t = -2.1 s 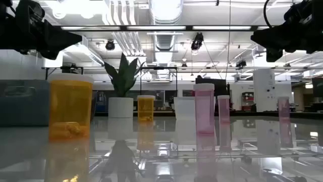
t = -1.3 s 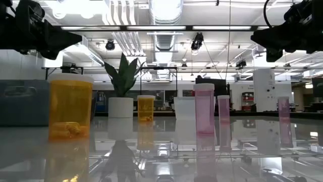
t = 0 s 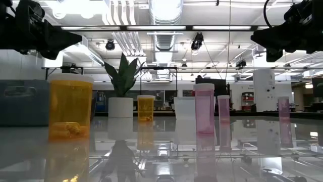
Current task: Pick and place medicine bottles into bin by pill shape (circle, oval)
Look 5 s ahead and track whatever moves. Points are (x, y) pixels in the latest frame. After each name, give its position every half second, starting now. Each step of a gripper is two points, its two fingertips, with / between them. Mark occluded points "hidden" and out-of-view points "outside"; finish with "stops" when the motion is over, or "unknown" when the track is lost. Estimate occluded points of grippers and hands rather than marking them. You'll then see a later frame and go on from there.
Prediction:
robot's left gripper: (80, 42)/(80, 42) (80, 42)/(80, 42) (80, 42)/(80, 42) (79, 39)/(79, 39) (75, 10)/(75, 10) outside outside (75, 3)/(75, 3) (78, 6)/(78, 6) (80, 9)/(80, 9) (81, 12)/(81, 11)
robot's right gripper: (251, 46)/(249, 49) (251, 46)/(249, 49) (251, 46)/(249, 49) (250, 44)/(248, 46) (245, 52)/(245, 54) (245, 52)/(246, 54) (245, 28)/(245, 32) (235, 27)/(235, 31) (210, 30)/(211, 33) (174, 37)/(175, 39) (152, 59)/(154, 60)

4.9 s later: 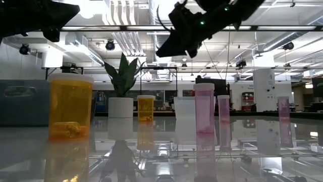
amber pill bottle with white cap: (146, 108) (146, 108) (146, 108) (146, 108) (146, 108) (145, 107) (156, 80) (178, 80) (185, 87) hidden hidden
robot's right gripper: (155, 55)/(157, 56) (144, 71)/(145, 71) (141, 76)/(147, 77) (142, 105)/(151, 102) (141, 103)/(147, 101) (141, 98)/(147, 98) (148, 64)/(155, 67) (174, 76)/(182, 76) (181, 86)/(190, 86) (182, 96)/(191, 95) (183, 102)/(192, 101)

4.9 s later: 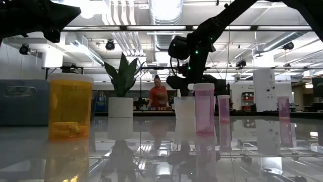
robot's left gripper: (82, 13)/(82, 13) (82, 13)/(82, 13) (82, 13)/(82, 13) (82, 12)/(82, 12) (81, 9)/(81, 9) outside outside outside outside outside outside
robot's right gripper: (183, 101)/(192, 100) (181, 102)/(194, 101) (176, 80)/(189, 80) (180, 60)/(190, 63) (195, 35)/(197, 43) (220, 18)/(216, 28) (226, 11)/(220, 20) outside/(225, 7) outside/(233, 1) stops

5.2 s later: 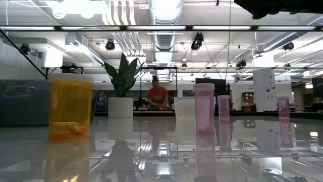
slim amber pill bottle: hidden hidden hidden hidden hidden hidden hidden hidden (37, 26) (63, 36) (62, 53)
robot's left gripper: outside outside outside outside outside outside outside outside (44, 15)/(50, 7) (53, 33)/(58, 31) (57, 46)/(61, 46)

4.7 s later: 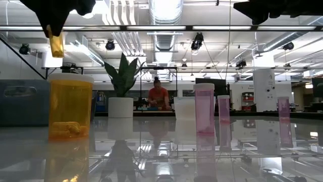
slim amber pill bottle: (56, 41) (66, 61) (72, 75) hidden hidden hidden hidden hidden hidden hidden hidden
robot's left gripper: (51, 37)/(55, 36) (60, 55)/(64, 56) (72, 68)/(75, 68) (75, 80)/(78, 81) (74, 82)/(77, 84) (66, 90)/(68, 92) (72, 93)/(74, 95) (70, 98)/(72, 100) (70, 95)/(74, 98) (85, 73)/(90, 72) (134, 15)/(131, 7)
robot's right gripper: outside/(233, 6) outside/(233, 6) outside/(233, 8) outside/(233, 8) outside/(233, 8) outside/(233, 8) outside/(233, 9) outside/(233, 9) (242, 0)/(233, 9) (241, 0)/(232, 9) (237, 3)/(230, 17)

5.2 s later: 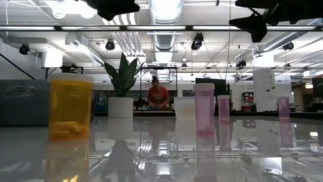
pink pill bottle with white cap: (224, 109) (224, 109) (224, 109) (224, 109) (224, 109) (224, 109) (223, 107) (204, 79) (177, 59) (167, 57) (162, 58)
robot's left gripper: (137, 8)/(133, 1) (134, 19)/(133, 17) (132, 22)/(131, 20) (132, 22)/(131, 20) (132, 22)/(131, 20) (132, 23)/(131, 21) (132, 23)/(131, 21) (133, 19)/(133, 15) (142, 28)/(142, 23) (158, 44)/(160, 40) (161, 47)/(163, 43)
robot's right gripper: (234, 5)/(228, 22) (219, 17)/(221, 38) (249, 74)/(247, 79) (248, 101)/(242, 100) (231, 113)/(227, 111) (220, 117)/(219, 114) (219, 113)/(218, 112) (199, 83)/(199, 83) (171, 61)/(171, 62) (159, 65)/(159, 65) (157, 63)/(159, 64)

